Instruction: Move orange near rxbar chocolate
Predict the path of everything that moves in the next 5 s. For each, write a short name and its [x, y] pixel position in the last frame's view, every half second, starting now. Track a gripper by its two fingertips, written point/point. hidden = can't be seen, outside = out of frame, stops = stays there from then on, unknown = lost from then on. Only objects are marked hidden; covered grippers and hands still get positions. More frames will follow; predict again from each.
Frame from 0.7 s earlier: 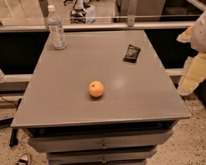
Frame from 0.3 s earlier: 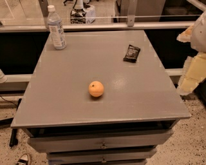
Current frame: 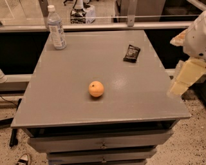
orange: [96, 89] [96, 89] [96, 89] [96, 89] [96, 89] [96, 89] [97, 88] [98, 88] [105, 81] [112, 75] [122, 71]
robot gripper with yellow fingers: [172, 95]/[171, 42] [140, 104]/[144, 54] [113, 108]/[120, 62] [103, 109]/[112, 68] [97, 108]/[107, 70] [93, 105]/[104, 72] [92, 99]/[100, 77] [93, 95]/[97, 82] [100, 88]/[105, 75] [107, 82]/[113, 69] [117, 77]/[123, 64]

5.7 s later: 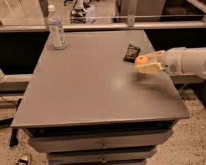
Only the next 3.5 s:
orange: [142, 62] [144, 59] [144, 56] [144, 55] stops
robot gripper with yellow fingers: [136, 67]/[143, 56] [138, 63]/[145, 54] [138, 61]/[145, 52] [138, 61]/[146, 50] [137, 62]/[149, 49] [137, 63]/[151, 47] [139, 64]/[155, 45] [142, 65]/[158, 44]

